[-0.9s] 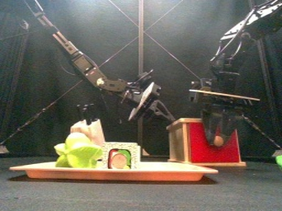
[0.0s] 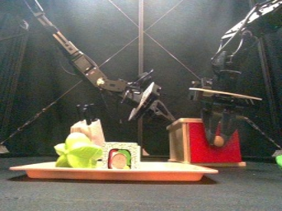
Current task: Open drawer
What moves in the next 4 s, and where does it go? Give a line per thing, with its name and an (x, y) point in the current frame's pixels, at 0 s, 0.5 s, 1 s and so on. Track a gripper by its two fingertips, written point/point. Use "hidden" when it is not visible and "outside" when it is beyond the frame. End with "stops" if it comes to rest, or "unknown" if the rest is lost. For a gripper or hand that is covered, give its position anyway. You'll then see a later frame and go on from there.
red-fronted wooden drawer: (211, 142) (214, 142) (215, 139) (217, 137) (220, 139) (223, 141) stops
robot's left gripper: (163, 116)/(164, 115) (163, 116)/(164, 115) (163, 116)/(164, 115) (163, 116)/(164, 115) (163, 116)/(164, 115) (163, 116)/(164, 115) (163, 114)/(164, 113) (163, 82)/(164, 81) (149, 65)/(150, 63)
robot's right gripper: (210, 133)/(225, 135) (212, 131)/(228, 134) (211, 125)/(226, 128) (218, 116)/(234, 119) (228, 113)/(244, 117) (225, 112)/(247, 118) (224, 109)/(252, 117) (223, 105)/(249, 114) (213, 77)/(238, 93)

